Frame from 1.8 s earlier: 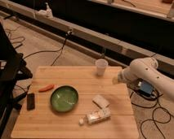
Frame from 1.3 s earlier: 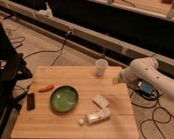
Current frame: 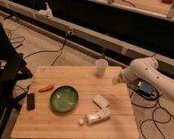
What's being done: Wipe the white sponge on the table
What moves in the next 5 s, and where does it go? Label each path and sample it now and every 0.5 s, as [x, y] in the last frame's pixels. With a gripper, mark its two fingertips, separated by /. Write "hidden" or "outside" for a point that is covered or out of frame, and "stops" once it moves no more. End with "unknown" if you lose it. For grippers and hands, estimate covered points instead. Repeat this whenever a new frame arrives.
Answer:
white sponge: [101, 102] [101, 102] [101, 102] [101, 102] [101, 102] [101, 102] [101, 102] [100, 102] [99, 102] [99, 98] [99, 94]
robot's right gripper: [113, 83]/[120, 82] [111, 87]/[118, 85] [106, 97]/[113, 94] [104, 92]/[109, 90] [103, 91]/[116, 86] [100, 98]/[113, 92] [97, 104]/[110, 98] [98, 104]/[106, 101] [101, 103]/[102, 102] [101, 98]/[102, 98] [103, 93]/[104, 93]

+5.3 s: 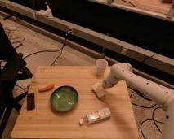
white sponge: [99, 91] [94, 94] [106, 95] [104, 87] [98, 90] [103, 92] [111, 91] [101, 91] [99, 95] [105, 95] [105, 92]
robot's right gripper: [102, 90]/[103, 90] [96, 94]/[97, 94] [108, 97]/[109, 97] [109, 85]/[110, 85] [98, 88]/[99, 88] [108, 97]/[109, 97] [115, 88]/[116, 88] [103, 87]/[103, 87] [100, 95]/[101, 95] [112, 95]/[112, 95] [104, 86]/[105, 86]

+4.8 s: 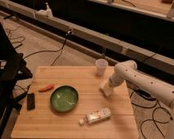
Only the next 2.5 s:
white sponge: [107, 89] [102, 95] [99, 99] [101, 93] [101, 93] [98, 98]
robot's right gripper: [110, 88]/[110, 88] [99, 90]/[100, 90] [103, 99]/[104, 99] [111, 92]/[111, 92] [101, 92]/[102, 92] [105, 99]/[106, 99]

